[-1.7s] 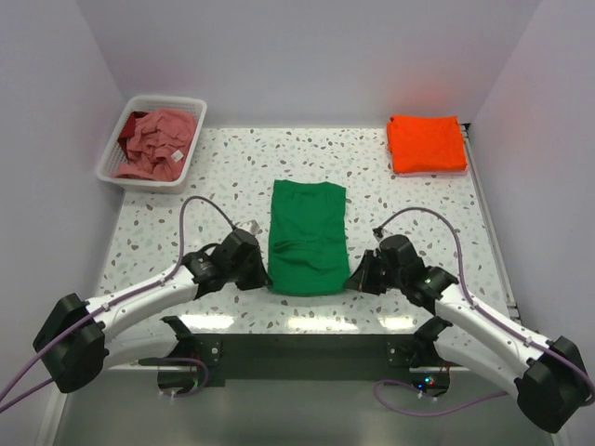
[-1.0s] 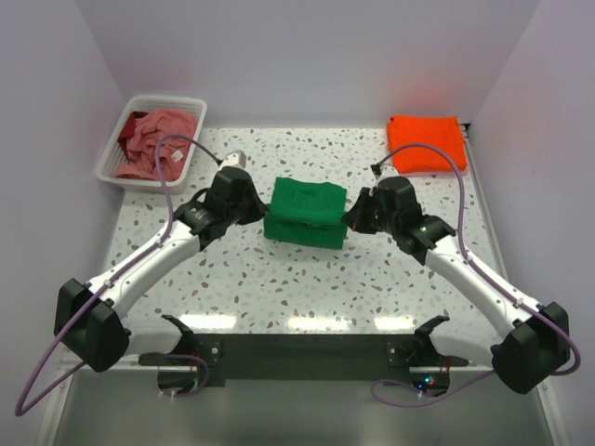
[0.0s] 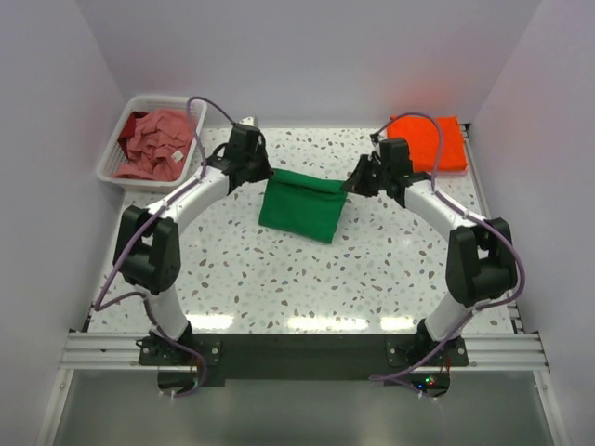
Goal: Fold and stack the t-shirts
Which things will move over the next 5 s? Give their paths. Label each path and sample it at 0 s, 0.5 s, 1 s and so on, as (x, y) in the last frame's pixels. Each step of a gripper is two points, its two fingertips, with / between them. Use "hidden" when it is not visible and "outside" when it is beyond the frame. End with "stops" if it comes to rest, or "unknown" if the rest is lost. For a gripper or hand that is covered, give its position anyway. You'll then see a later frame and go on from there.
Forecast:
green t-shirt: (302, 205) (302, 202) (302, 201) (302, 201) (302, 201) (302, 202) (307, 231) (307, 245) stops
robot's left gripper: (272, 171)/(272, 171) (279, 165)/(279, 165) (267, 169)/(293, 162) (272, 175)/(297, 167) (284, 172)/(307, 164) (282, 181)/(305, 173) (275, 219)/(299, 213) (257, 227)/(285, 220) (222, 233)/(252, 222) (213, 248)/(243, 235) (213, 249)/(243, 237)
robot's right gripper: (343, 187)/(343, 187) (341, 188)/(342, 188) (330, 175)/(350, 185) (324, 179)/(344, 187) (318, 175)/(338, 184) (317, 179)/(337, 189) (314, 201)/(335, 208) (319, 209)/(344, 211) (340, 226)/(369, 226) (335, 246)/(358, 248) (329, 247)/(343, 249)

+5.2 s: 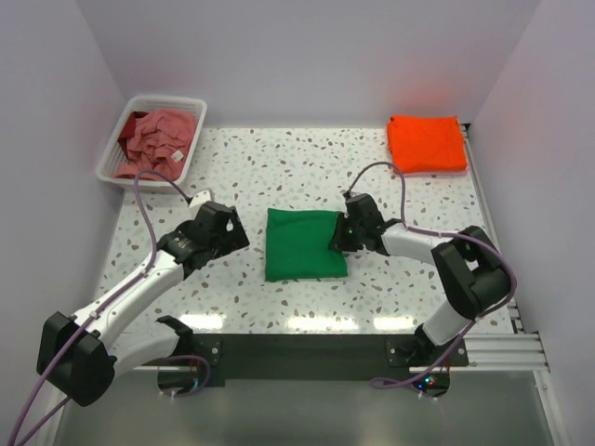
green t-shirt: (306, 244) (313, 218) (339, 185) (368, 155) (384, 138) (399, 125) (409, 123) (417, 133) (422, 134) stops
robot's right gripper: (330, 246)/(332, 247) (336, 208)/(336, 208) (358, 162)/(358, 162) (391, 132)/(392, 132) (407, 107)/(407, 107) (414, 98)/(414, 98) (432, 100)/(433, 100) (447, 122)/(447, 122) (452, 130)/(452, 130) (446, 134)/(474, 140) (442, 114)/(469, 125)

